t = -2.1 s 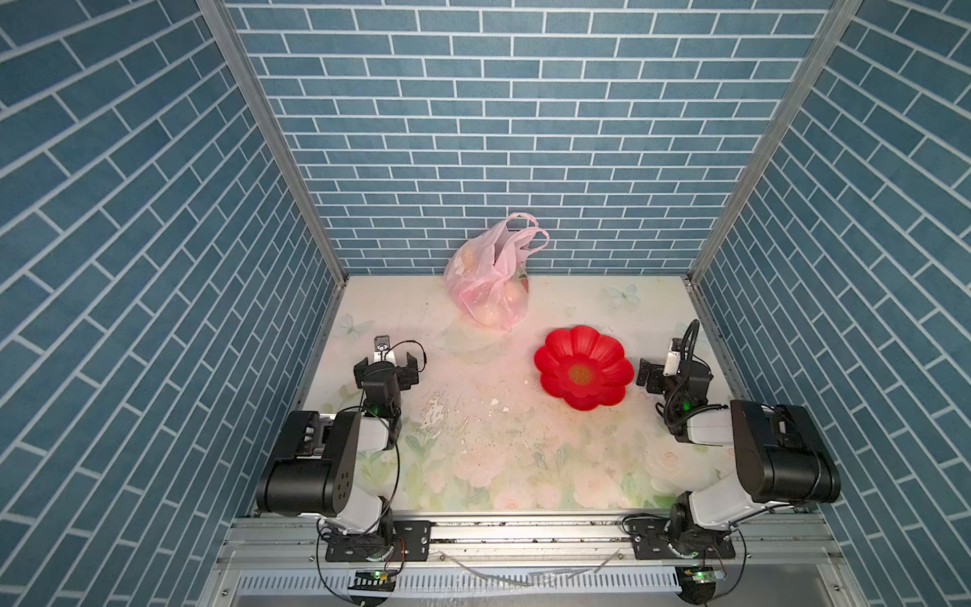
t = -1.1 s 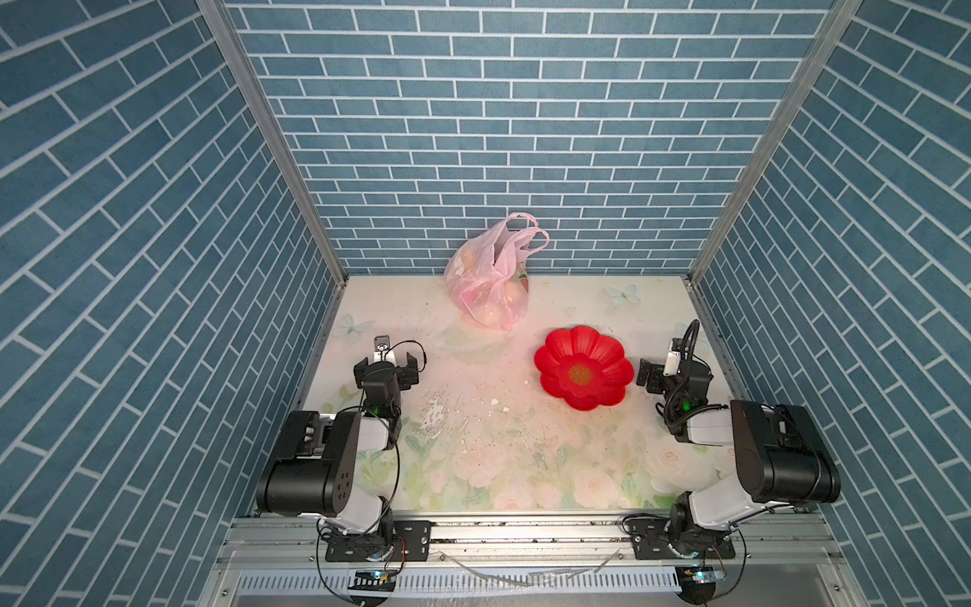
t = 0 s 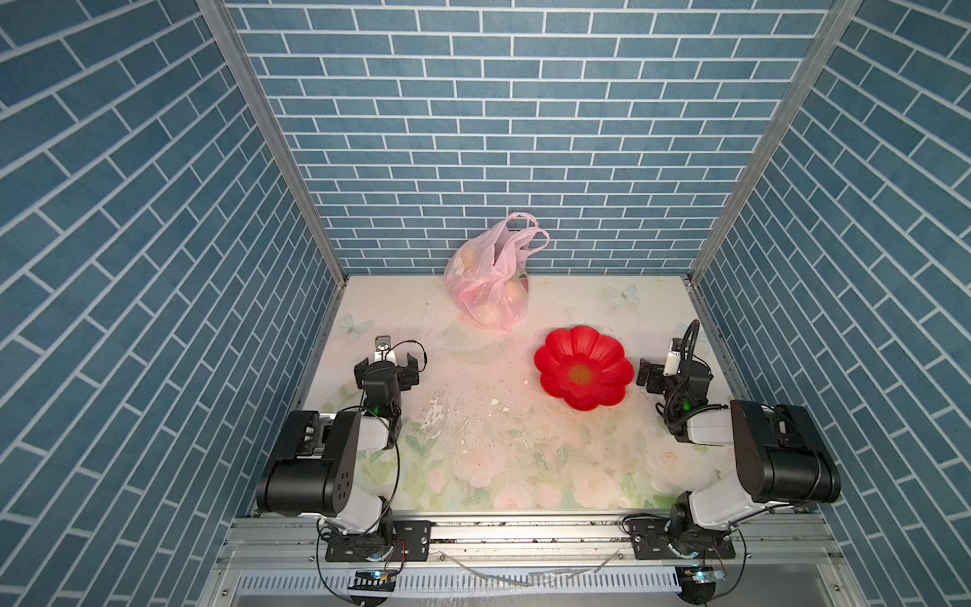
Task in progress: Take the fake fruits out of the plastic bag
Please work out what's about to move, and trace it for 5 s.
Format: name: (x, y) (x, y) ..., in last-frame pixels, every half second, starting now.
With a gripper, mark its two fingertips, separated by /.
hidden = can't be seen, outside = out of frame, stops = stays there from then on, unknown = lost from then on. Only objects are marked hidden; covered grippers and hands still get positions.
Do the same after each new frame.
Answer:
red flower-shaped bowl: (583, 367) (583, 367) (583, 367) (583, 367) (583, 367) (578, 363) (557, 405) (558, 416) stops
robot's left gripper: (370, 358)/(407, 355) (337, 323)/(378, 308) (382, 314)/(418, 304) (416, 324)/(450, 318) (418, 326)/(453, 321) (415, 327)/(451, 321) (415, 329)/(450, 321) (427, 312)/(461, 306) (465, 285)/(499, 288) (484, 278)/(515, 285) (493, 271)/(507, 273)
robot's right gripper: (643, 361)/(678, 365) (674, 324)/(712, 340) (647, 355)/(682, 372) (633, 373)/(650, 382) (615, 385)/(628, 392) (607, 386)/(608, 387) (595, 423)/(596, 424) (602, 443)/(614, 447) (622, 413)/(643, 420) (629, 387)/(649, 394) (620, 382)/(639, 388)

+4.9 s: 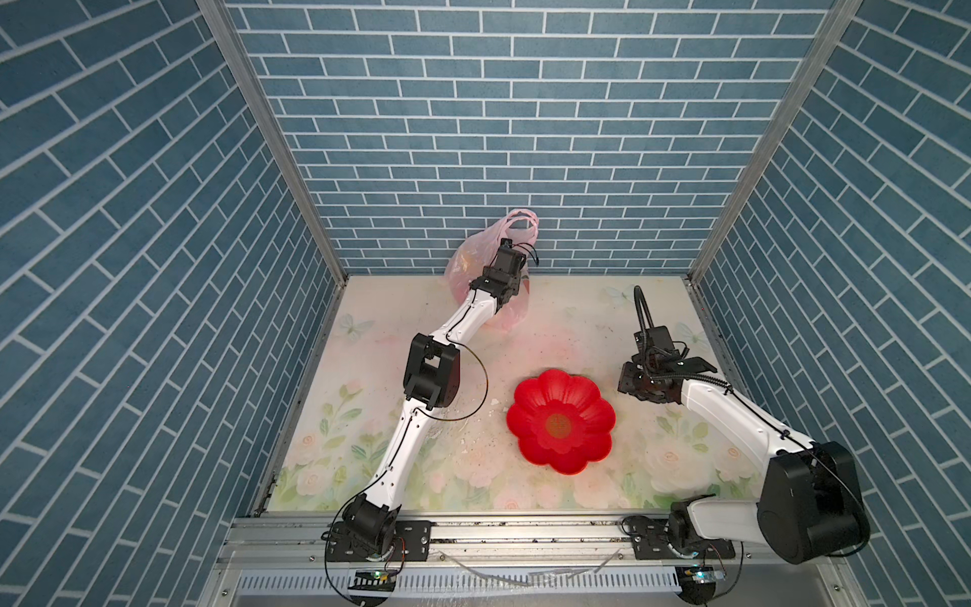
pink plastic bag: (490, 276) (485, 280) (478, 285) (475, 286) (475, 285) (475, 285) (475, 283) (456, 308) (444, 338) (457, 341) (463, 340)
robot's left gripper: (491, 271)/(510, 273) (481, 282)/(484, 283) (428, 324)/(430, 323) (421, 357)/(438, 352) (437, 310)/(473, 308) (454, 297)/(477, 297) (457, 301)/(457, 301) (432, 332)/(432, 332) (424, 380)/(424, 380) (488, 377)/(488, 377) (504, 355)/(516, 353)
robot's right gripper: (621, 382)/(640, 388) (618, 375)/(631, 379) (608, 373)/(618, 376) (593, 375)/(604, 377) (596, 373)/(609, 375) (591, 366)/(604, 368) (588, 366)/(600, 368) (584, 364)/(596, 366) (571, 369)/(583, 370) stops

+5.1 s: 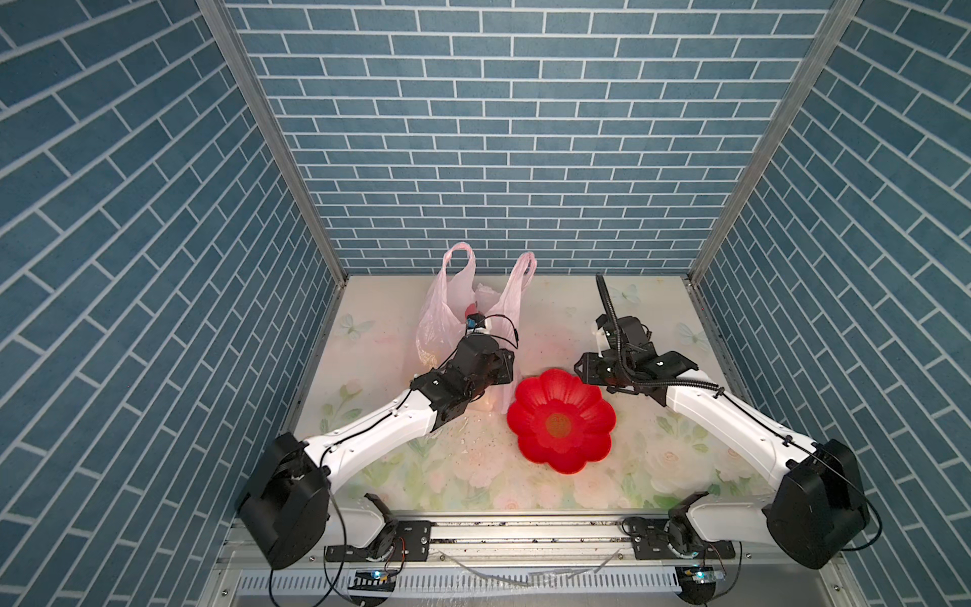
pink plastic bag: (464, 340) (469, 343) (464, 345) (460, 346) (456, 343) (444, 328) (435, 333) (439, 375) (448, 403) stops
red fake fruit: hidden hidden hidden hidden hidden hidden hidden (430, 383) (431, 407) stops
yellow fake banana: hidden hidden hidden hidden hidden hidden hidden (437, 372) (444, 390) stops
robot's left gripper: (499, 355)/(512, 354) (423, 335)/(456, 331) (439, 281)/(470, 282) (443, 285)/(462, 286) (439, 280)/(446, 280) (416, 263)/(416, 263) (402, 267)/(402, 267) (387, 365)/(387, 365) (393, 414)/(393, 414) (389, 411)/(394, 406) (383, 407)/(404, 391)
robot's right gripper: (574, 368)/(588, 369) (541, 337)/(558, 337) (516, 310)/(535, 311) (487, 299)/(505, 301) (484, 304)/(489, 304) (468, 283)/(469, 283) (466, 293)/(466, 293) (461, 394)/(461, 394) (481, 411)/(481, 410) (482, 411)/(489, 407) (475, 394)/(476, 393)

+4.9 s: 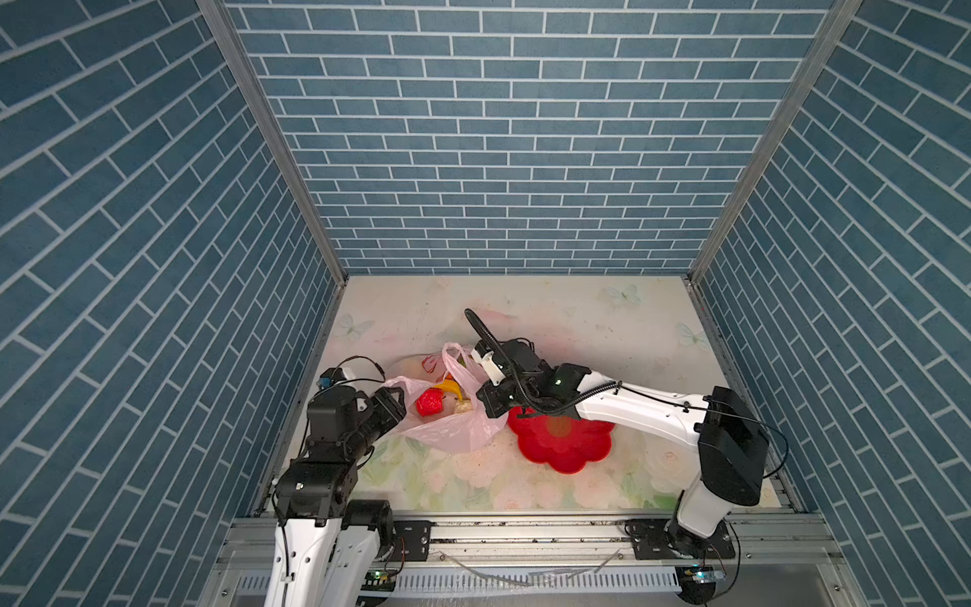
yellow fake banana: (446, 388) (437, 388) (423, 390) (426, 389) hidden (425, 387) hidden hidden (445, 385) stops
robot's left gripper: (383, 405)/(402, 391) (369, 405)/(401, 387) (347, 402)/(386, 386) (380, 392)/(413, 389) (382, 390)/(413, 388) (422, 383)/(452, 394) (428, 375)/(456, 392) (432, 387)/(445, 396) (408, 374)/(409, 374) (400, 382)/(401, 382) (399, 381)/(401, 381)
robot's right gripper: (477, 395)/(478, 395) (472, 384)/(473, 384) (462, 370)/(462, 369) (461, 367)/(462, 367) (462, 367)/(463, 366) (464, 366)/(464, 366) (465, 367)/(465, 366) (467, 370)/(467, 369) (476, 387)/(476, 386) (489, 437)/(493, 434) (497, 412)/(510, 403)

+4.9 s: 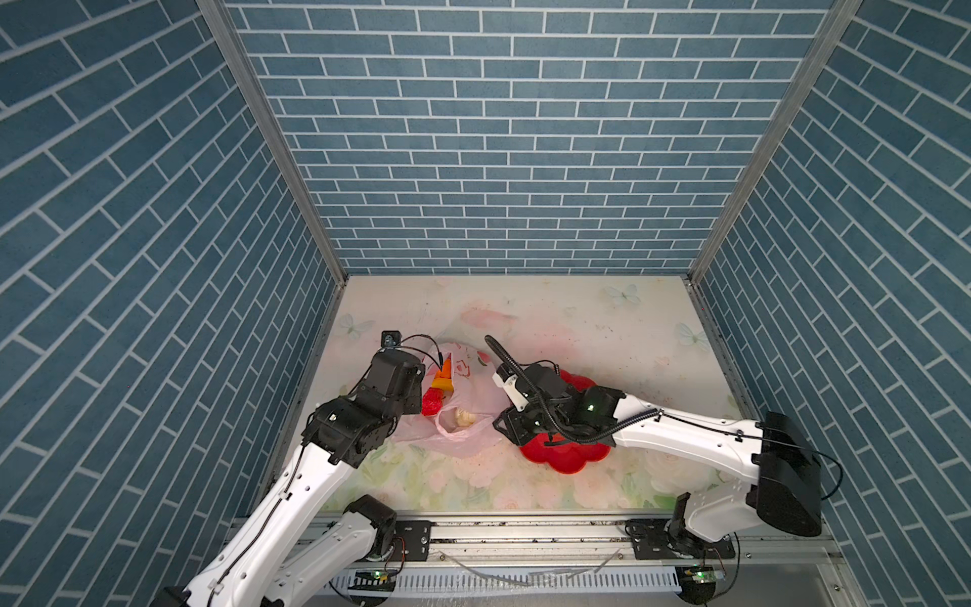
red fake fruit: (431, 402) (431, 402) (430, 402) (428, 402) (428, 402) (428, 402) (428, 402) (428, 401) (426, 390) (430, 378) (467, 366)
robot's left gripper: (400, 380)/(402, 380) (398, 383)/(399, 383) (386, 388)/(387, 388) (384, 390)/(384, 390) (378, 396)/(378, 396) (383, 405)/(383, 405) (383, 406)/(383, 406) (385, 405)/(385, 405) (384, 401)/(385, 400) (386, 388)/(387, 388) (395, 383)/(396, 383)
robot's right gripper: (494, 425)/(506, 417) (461, 355)/(468, 351) (426, 390)/(429, 388) (429, 401)/(443, 394) (422, 403)/(445, 391) (417, 401)/(443, 387) (417, 399)/(438, 388) (419, 398)/(435, 390) (418, 392)/(433, 383) (418, 380)/(434, 370) (461, 361)/(478, 352)

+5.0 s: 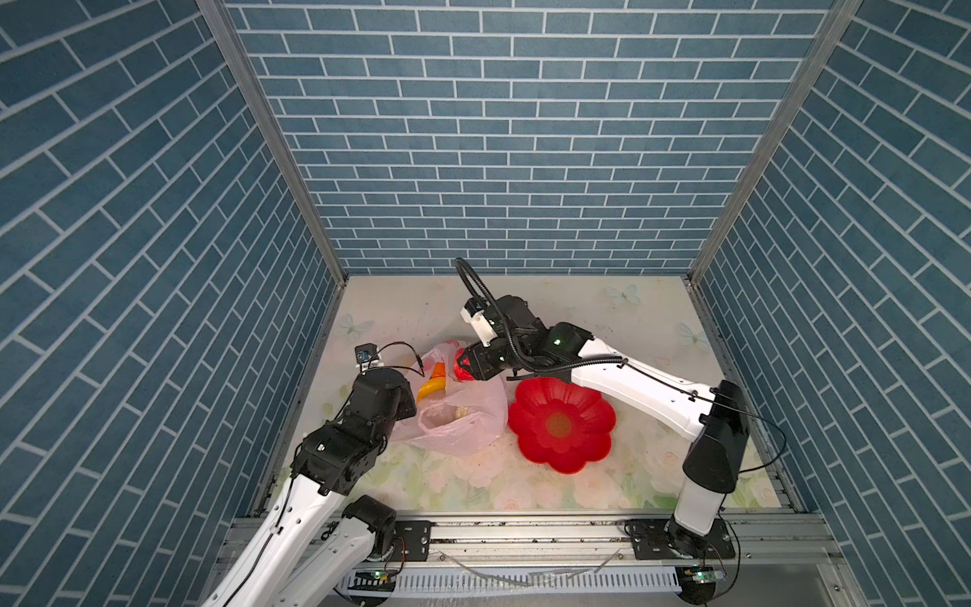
red fake fruit: (467, 366) (540, 399) (546, 406) stops
robot's right gripper: (461, 361)/(478, 352) (531, 393)/(549, 387) (535, 402)/(552, 399) (532, 405)/(554, 402) (535, 407)/(561, 403) (509, 378)/(528, 373) (432, 374)/(442, 370) (421, 404)/(430, 400) (438, 395)/(450, 390) (463, 376)/(476, 370) (455, 373)/(470, 366)

